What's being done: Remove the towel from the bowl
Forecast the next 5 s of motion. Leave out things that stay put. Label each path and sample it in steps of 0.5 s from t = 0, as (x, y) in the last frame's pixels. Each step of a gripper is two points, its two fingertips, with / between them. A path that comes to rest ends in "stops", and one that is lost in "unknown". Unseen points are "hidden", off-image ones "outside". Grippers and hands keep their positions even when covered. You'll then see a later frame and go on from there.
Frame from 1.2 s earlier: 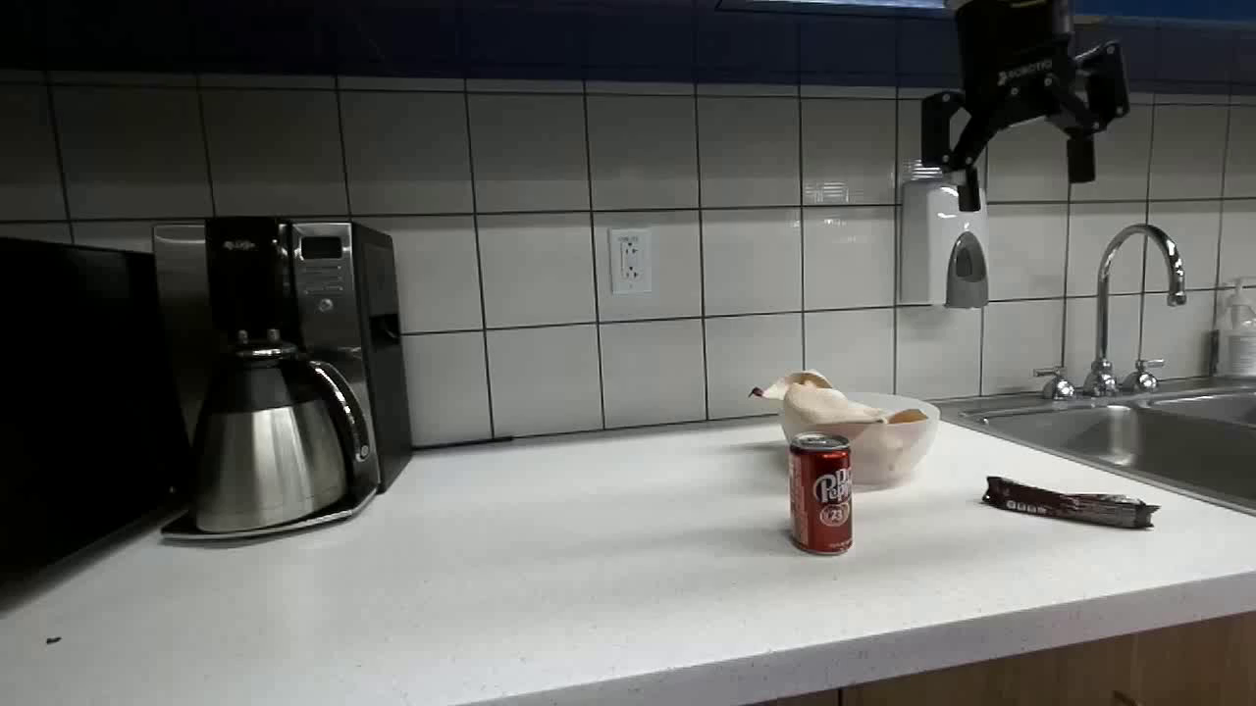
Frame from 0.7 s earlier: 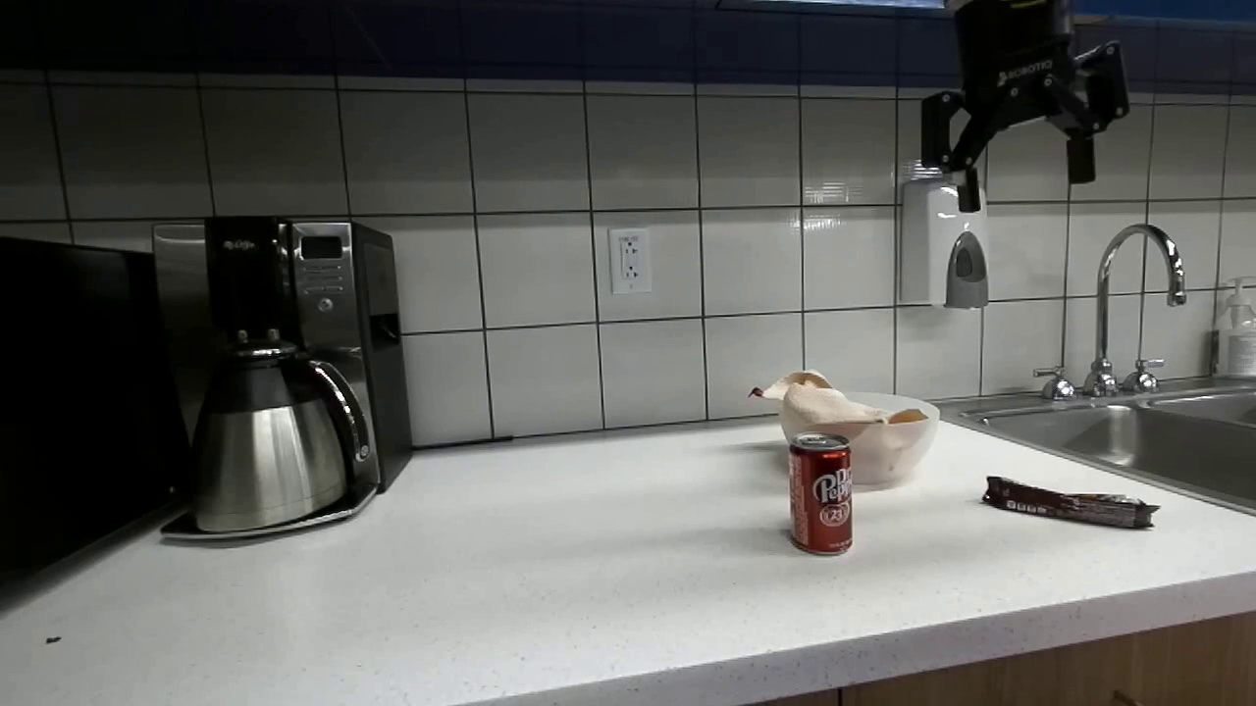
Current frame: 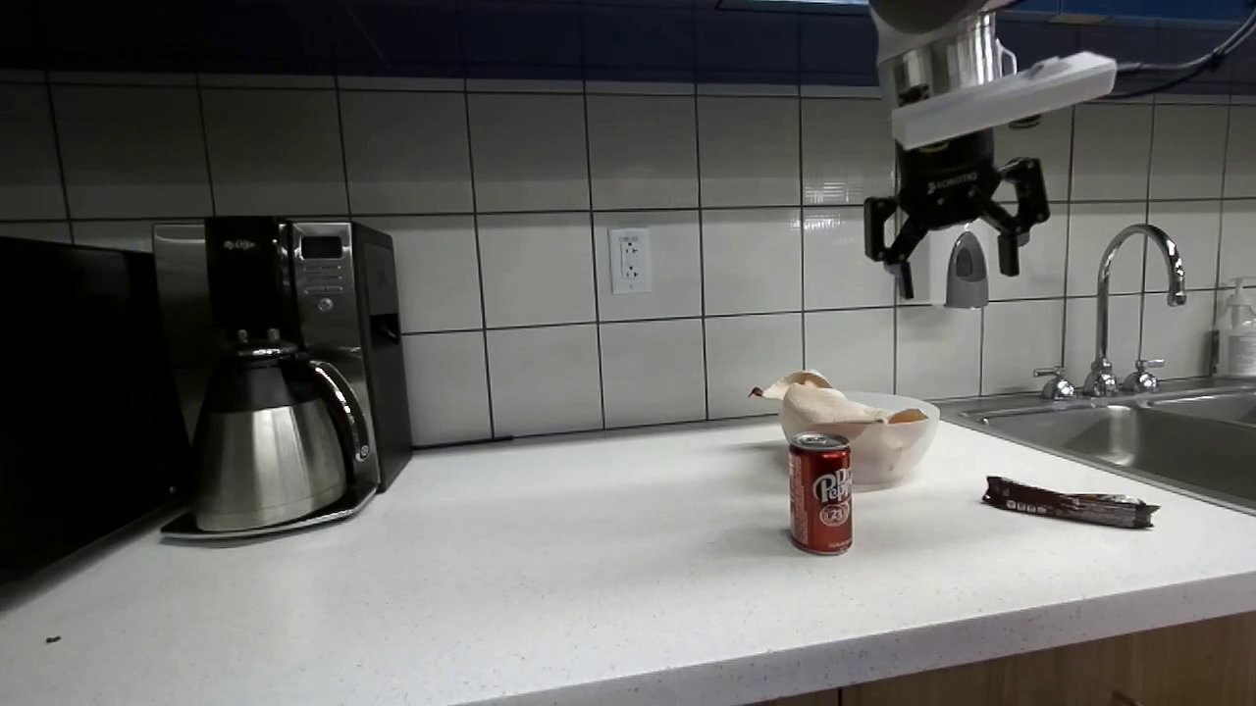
peach towel: (854, 428) (854, 428) (854, 428) (854, 428) (854, 428) (854, 429) (852, 432) (848, 433) (846, 432) (850, 416) (865, 390)
gripper: (1002, 276)/(910, 298) (942, 335)/(860, 349) (911, 367)/(836, 372) (896, 382)/(826, 380) (894, 403)/(825, 396) (888, 430)/(820, 420) (897, 458)/(835, 447) (874, 459)/(850, 455) (866, 455)/(860, 454) (870, 409)/(864, 409) (884, 363)/(878, 363)

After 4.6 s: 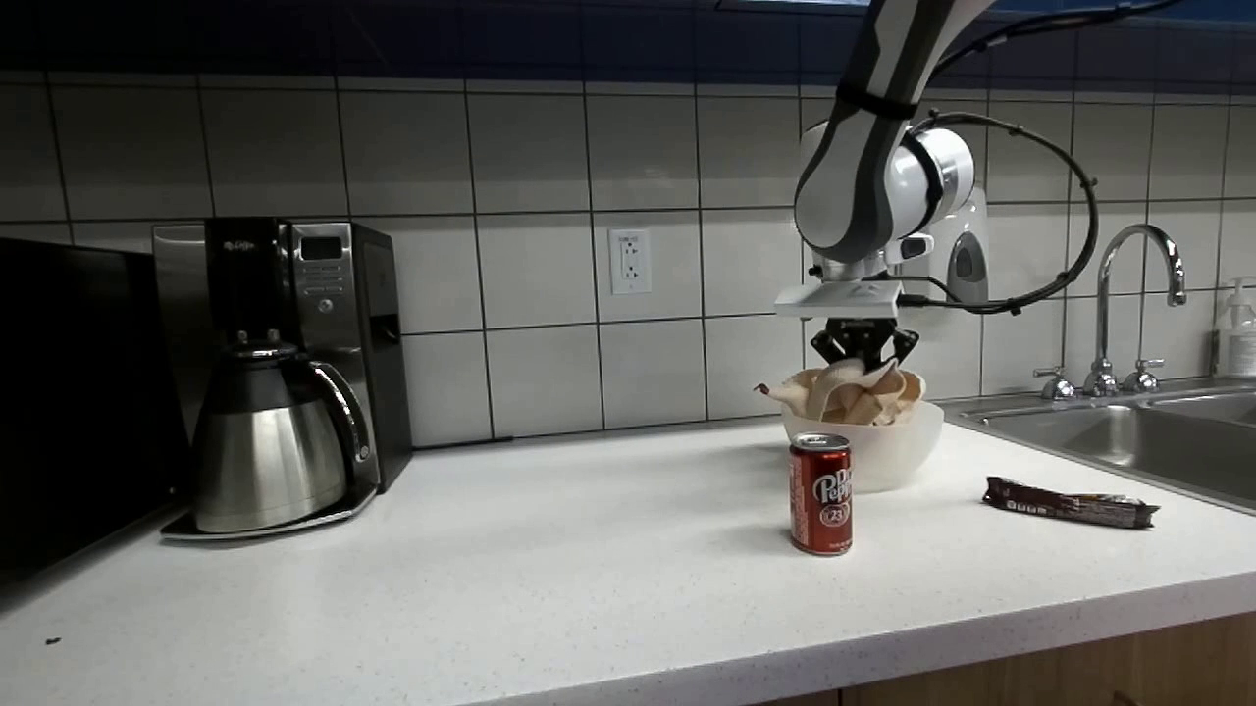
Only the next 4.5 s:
peach towel: (852, 412) (868, 384) (893, 340) (934, 308) (994, 314) (1019, 366) (1031, 429) (1036, 471) (1031, 487) (1026, 504)
gripper: (872, 401)/(867, 401) (887, 353)/(880, 353) (897, 300)/(890, 301) (947, 248)/(939, 249) (1012, 255)/(1003, 256) (1037, 306)/(1027, 308) (1048, 375)/(1037, 376) (1050, 440)/(1040, 441) (1037, 483)/(1027, 484) (1028, 491)/(983, 496)

